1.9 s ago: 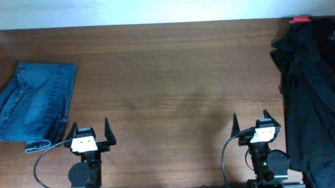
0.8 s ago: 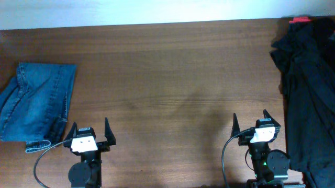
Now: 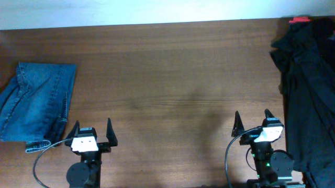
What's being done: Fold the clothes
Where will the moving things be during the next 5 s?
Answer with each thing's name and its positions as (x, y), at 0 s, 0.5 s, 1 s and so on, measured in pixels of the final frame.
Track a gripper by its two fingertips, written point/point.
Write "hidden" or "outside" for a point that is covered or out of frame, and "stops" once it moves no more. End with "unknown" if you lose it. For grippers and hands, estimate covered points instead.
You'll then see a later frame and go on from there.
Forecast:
dark green T-shirt with white logo: (307, 70) (307, 70) (307, 70) (307, 70) (301, 71) (269, 73) (238, 76) (214, 78) (215, 78) (215, 77) (185, 80)
robot's left gripper: (79, 122)/(108, 119) (71, 101)/(103, 100) (75, 92)/(106, 90) (75, 89)/(105, 88) (75, 89)/(105, 88) (75, 89)/(106, 88) (78, 88)/(108, 87) (115, 73)/(139, 77) (152, 78)/(171, 83) (160, 83)/(163, 83) (122, 81)/(122, 81)
robot's right gripper: (238, 111)/(266, 110) (242, 82)/(272, 81) (252, 43)/(282, 43) (298, 38)/(325, 43) (298, 54)/(300, 54) (244, 18)/(246, 18) (193, 62)/(216, 49) (254, 60)/(281, 65) (259, 64)/(285, 71) stops

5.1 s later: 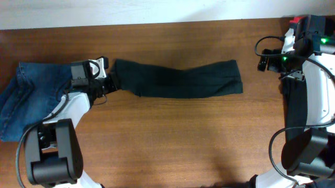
dark green T-shirt with white logo: (177, 80) (177, 80) (170, 79) (170, 81) (170, 81) (170, 81) (169, 81) (168, 81) (161, 81) (154, 83) (157, 87)
robot's left gripper: (121, 79)/(123, 78) (127, 79)/(128, 79) (109, 42)/(119, 40) (112, 72)/(132, 68) (91, 66)/(113, 61) (107, 68)/(125, 66) (116, 58)/(127, 58) (122, 60)/(123, 60) (118, 40)/(118, 40) (116, 56)/(116, 56) (119, 67)/(119, 67)
robot's right gripper: (259, 66)/(285, 73) (257, 71)/(283, 78) (251, 70)/(275, 76) (246, 71)/(270, 76) (244, 71)/(268, 75) (244, 72)/(268, 75) (244, 72)/(268, 75) (244, 72)/(268, 75) (245, 71)/(267, 74) (232, 67)/(254, 67) (192, 58)/(212, 52)

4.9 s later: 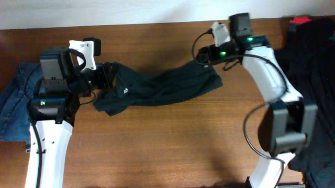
dark green T-shirt with white logo: (157, 87) (157, 87) (157, 87) (158, 84) (169, 76) (184, 88) (194, 112) (181, 120) (177, 127) (167, 132) (173, 124)
robot's left gripper: (119, 66)/(119, 66) (120, 67)/(120, 67) (118, 66)/(118, 66) (111, 60)/(111, 60) (108, 54)/(108, 54) (104, 74)/(104, 74) (94, 94)/(94, 94) (91, 109)/(91, 109) (81, 119)/(81, 119) (71, 120)/(71, 120) (85, 90)/(85, 90)
robot's right gripper: (196, 58)/(216, 52) (190, 63)/(208, 59) (192, 62)/(207, 59) (203, 64)/(203, 64) (231, 32)/(232, 32) (255, 61)/(255, 61) (274, 79)/(274, 79) (273, 87)/(273, 87) (280, 96)/(280, 95) (282, 95)/(282, 95) (268, 84)/(268, 84)

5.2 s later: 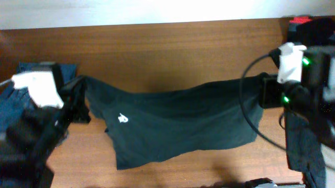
dark green T-shirt with white logo: (177, 120) (173, 109) (174, 105) (174, 101) (176, 100) stops
robot's left gripper: (89, 79)/(89, 79) (102, 59)/(102, 59) (114, 44)/(114, 44) (119, 37)/(119, 37) (115, 39)/(128, 38) (115, 62)/(136, 60) (108, 88)/(132, 83) (105, 108)/(130, 103) (111, 128)/(136, 124) (119, 154)/(142, 147) (119, 156)/(141, 147)
robot's right gripper: (260, 79)/(260, 79) (241, 68)/(241, 68) (239, 55)/(239, 55) (231, 53)/(231, 53) (230, 48)/(240, 49) (235, 63)/(255, 65) (248, 78)/(269, 83) (254, 89)/(277, 96) (248, 109)/(273, 116) (239, 115)/(260, 123) (236, 121)/(257, 128)

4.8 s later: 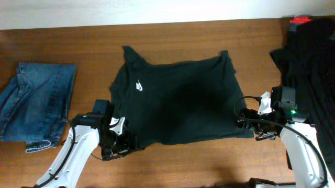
dark green T-shirt with white logo: (177, 102) (177, 102) (177, 102) (177, 102) (177, 102) (177, 101) (177, 101) (177, 101) (178, 101) (178, 97) (177, 94)
robot's left gripper: (121, 155)/(143, 147) (119, 159)/(140, 147) (121, 154)/(140, 143) (130, 148)/(131, 147) (131, 136)/(131, 136) (130, 136)/(131, 136) (130, 136)/(131, 136) (130, 136)/(131, 136) (130, 136)/(130, 136) (125, 125)/(125, 125) (122, 108)/(122, 108)
robot's right gripper: (236, 121)/(257, 129) (236, 121)/(257, 128) (236, 121)/(257, 129) (236, 121)/(257, 129) (236, 122)/(255, 129) (233, 126)/(250, 133) (236, 127)/(255, 135) (236, 128)/(255, 136) (246, 134)/(247, 134) (246, 136)/(246, 136) (246, 122)/(246, 122)

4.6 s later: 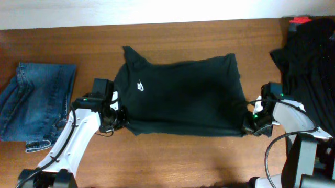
dark green T-shirt with white logo: (178, 97) (177, 93) (177, 90) (176, 88) (176, 88) (176, 88) (176, 88) (176, 88) (176, 89) (176, 91) (177, 98)
robot's left gripper: (124, 123)/(124, 123) (122, 106)/(122, 106) (113, 99)/(126, 96) (109, 106)/(128, 100) (106, 58)/(131, 55) (116, 46)/(135, 43) (120, 48)/(138, 46) (133, 48)/(143, 47) (136, 54)/(136, 54) (129, 55)/(129, 55) (123, 80)/(123, 80)
robot's right gripper: (246, 131)/(246, 132) (246, 119)/(246, 119) (239, 103)/(250, 107) (237, 105)/(249, 109) (238, 58)/(262, 61) (226, 50)/(246, 51) (220, 56)/(239, 57) (224, 58)/(234, 58) (229, 61)/(230, 61) (235, 66)/(235, 66) (244, 79)/(247, 80)

